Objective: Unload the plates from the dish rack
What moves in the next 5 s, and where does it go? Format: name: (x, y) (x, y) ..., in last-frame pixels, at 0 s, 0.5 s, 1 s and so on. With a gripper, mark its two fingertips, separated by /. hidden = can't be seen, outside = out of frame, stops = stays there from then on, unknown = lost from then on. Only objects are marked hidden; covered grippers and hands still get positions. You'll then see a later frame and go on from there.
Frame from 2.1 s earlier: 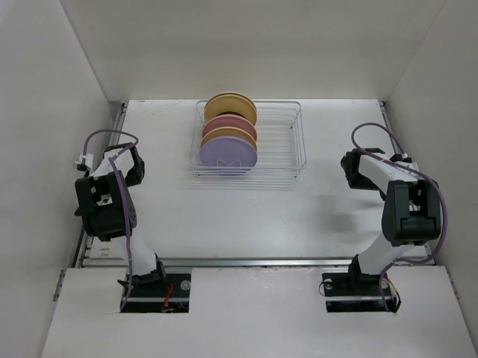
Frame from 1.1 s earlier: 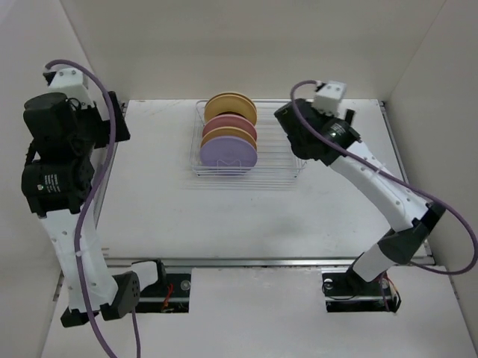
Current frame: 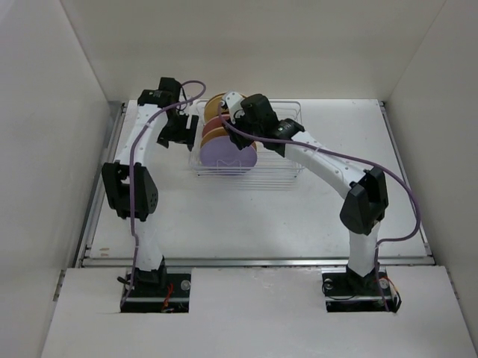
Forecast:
purple plate: (229, 155) (229, 154) (229, 149) (228, 147) (231, 170) (240, 226) stops
large yellow plate: (229, 147) (229, 147) (229, 147) hidden hidden (229, 147) (229, 147) (230, 142) (236, 124) (242, 181) (245, 220)
robot's left gripper: (169, 146)/(190, 149) (176, 152)/(189, 153) (176, 151)/(188, 152) (176, 142)/(195, 143) (179, 144)/(195, 145) (195, 137)/(208, 143) (199, 134)/(207, 139) (201, 137)/(203, 138) (203, 121)/(205, 122) (212, 165)/(214, 166) (223, 201)/(224, 203)
robot's right gripper: (231, 139)/(238, 133) (233, 141)/(237, 137) (242, 136)/(243, 135) (253, 119)/(254, 119) (252, 175)/(253, 175) (259, 215)/(264, 213) (259, 207)/(266, 204) (261, 205)/(268, 201) (262, 191)/(270, 187) (291, 160)/(307, 157) (293, 157)/(310, 156)

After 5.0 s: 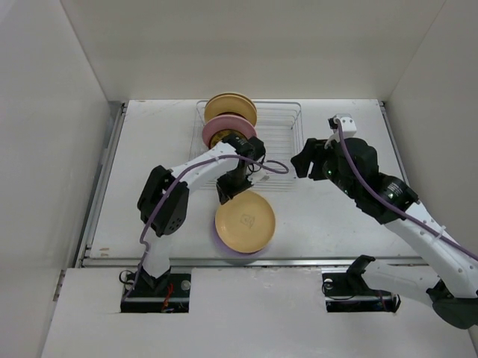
small yellow patterned plate: (229, 146) (229, 146) (229, 146) (229, 145) (227, 141) (228, 131) (249, 136) (294, 179) (295, 226) (294, 229) (294, 231)
pink plate: (229, 135) (229, 135) (229, 135) (229, 135) (228, 134) (227, 134) (229, 135) (229, 135) (230, 134) (235, 130) (237, 128)
white wire dish rack: (248, 141) (248, 141) (248, 141) (248, 141) (247, 141) (247, 141) (247, 141) (247, 141) (249, 140) (257, 136) (260, 135)
robot's left gripper: (222, 202)/(224, 204) (220, 189)/(231, 205) (179, 159)/(197, 169) (175, 142)/(193, 145) (192, 148)/(193, 148) (191, 148)/(193, 148) (186, 147)/(194, 147) (188, 119)/(203, 124) (211, 120)/(223, 128) (216, 123)/(218, 125) (213, 122)/(216, 124)
robot's right gripper: (293, 158)/(310, 156) (283, 150)/(305, 148) (242, 124)/(259, 116) (227, 137)/(239, 129) (238, 133)/(238, 133) (245, 127)/(245, 127) (260, 120)/(260, 120) (318, 199)/(318, 199) (312, 242)/(312, 242) (307, 226)/(320, 235) (306, 181)/(324, 193)

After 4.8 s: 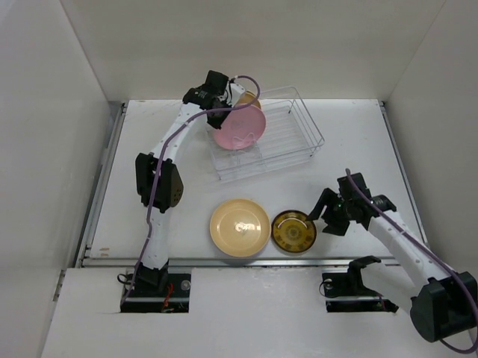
pink plate: (238, 128) (235, 130) (232, 130) (227, 109) (229, 119) (241, 198) (241, 224) stops
white wire dish rack: (261, 133) (258, 136) (255, 136) stops
robot's left gripper: (215, 123)/(217, 125) (211, 124)/(213, 126) (209, 126)/(212, 128) (198, 107)/(201, 109) (197, 114)/(200, 116) (222, 197)/(223, 200) (216, 191)/(226, 209) (171, 132)/(197, 141) (186, 146)/(194, 147) (193, 148)/(195, 148) (193, 148)/(195, 148)
robot's right gripper: (307, 219)/(322, 230) (302, 135)/(323, 144) (309, 135)/(312, 136) (307, 144)/(307, 144) (306, 144)/(306, 144) (306, 145)/(306, 145) (306, 147)/(306, 147) (299, 128)/(318, 128) (249, 106)/(260, 100) (240, 125)/(244, 122) (239, 129)/(247, 124)

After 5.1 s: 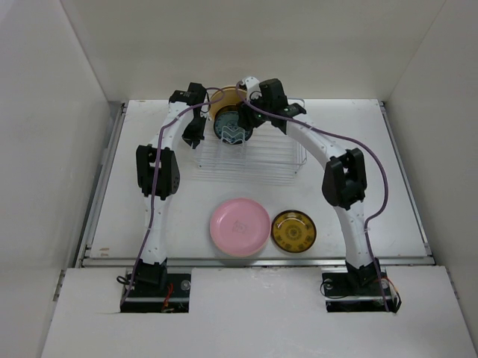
small blue patterned plate: (233, 127) (233, 127) (231, 127) (242, 116) (264, 162) (291, 237) (292, 232) stops
small yellow patterned plate: (234, 122) (234, 122) (232, 124) (230, 124) (231, 125) (231, 126) (231, 129) (231, 130) (231, 131) (232, 129) (232, 124)
large yellow plate: (234, 109) (234, 109) (234, 111) (231, 112) (231, 112) (232, 114) (232, 116) (232, 117) (232, 118) (234, 120) (236, 124)
cream plate: (235, 106) (235, 106) (235, 108) (231, 109) (231, 109) (232, 111) (232, 113) (232, 115) (232, 116) (234, 118) (237, 121)
white wire dish rack: (252, 137) (252, 137) (251, 139) (250, 138) (249, 139) (249, 140) (249, 142) (249, 144) (250, 145) (251, 148) (252, 153)
robot's left gripper: (193, 148)/(195, 148) (193, 148)/(195, 148) (192, 151)/(194, 151) (191, 153)/(193, 154) (190, 154)/(192, 155) (189, 156)/(191, 157) (189, 159)/(190, 159) (189, 160)/(191, 161) (190, 162)/(191, 163) stops
robot's right gripper: (238, 124)/(247, 118) (238, 120)/(246, 115) (241, 124)/(243, 123) (250, 101)/(251, 100) (302, 179)/(303, 179) (302, 238)/(305, 239) (305, 219)/(321, 228) (286, 163)/(307, 166) (233, 121)/(244, 115) (235, 118)/(239, 116) (241, 121)/(241, 121)

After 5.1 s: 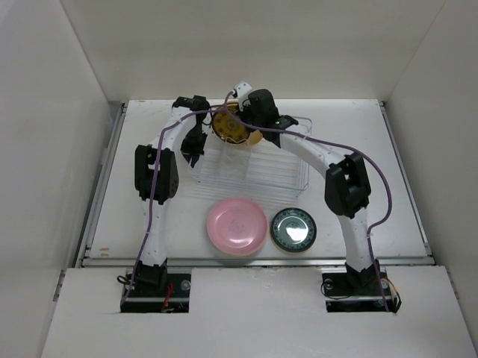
small yellow patterned plate: (232, 123) (252, 129) (279, 176) (293, 228) stops
white wire dish rack: (252, 154) (253, 152) (251, 148) (252, 146) (253, 145) stops
robot's left gripper: (192, 166)/(194, 167) (192, 167)/(193, 167) (191, 167)/(193, 167) (191, 167)/(193, 167) (179, 165)/(195, 166) (195, 111)/(209, 117) (204, 103)/(214, 108) (212, 108)/(220, 112) (213, 113)/(215, 114) (215, 114)/(218, 116) (219, 114)/(221, 116)
robot's right gripper: (244, 120)/(245, 120) (257, 119)/(257, 119) (300, 191)/(300, 191) (307, 231)/(312, 234) (311, 207)/(327, 218) (304, 156)/(322, 164) (301, 130)/(318, 137) (306, 131)/(322, 137) (303, 137)/(313, 140) (301, 141)/(308, 143) (301, 141)/(308, 143)

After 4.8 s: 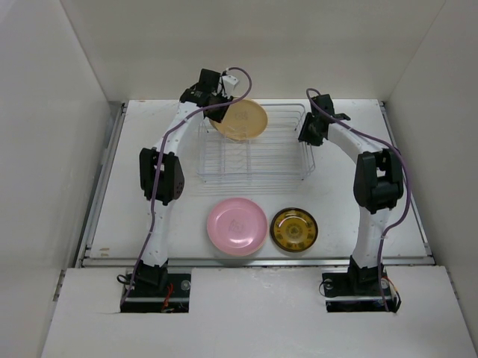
large yellow plate: (240, 119) (245, 116) (246, 107) (244, 123) (241, 208) (237, 223) stops
robot's left gripper: (216, 115)/(222, 118) (218, 114)/(221, 115) (219, 104)/(221, 105) (216, 115)/(218, 116) (220, 187)/(221, 189) (219, 192)/(223, 205) (211, 149)/(223, 162) (176, 146)/(192, 147) (191, 151)/(199, 150) (192, 152)/(202, 152) (188, 139)/(206, 140)
robot's right gripper: (301, 141)/(308, 143) (301, 141)/(308, 143) (301, 141)/(308, 143) (301, 141)/(308, 143) (303, 145)/(310, 147) (302, 146)/(313, 149) (299, 122)/(315, 124) (242, 105)/(255, 99) (252, 108)/(254, 108) (258, 111)/(258, 111) (261, 105)/(261, 105)

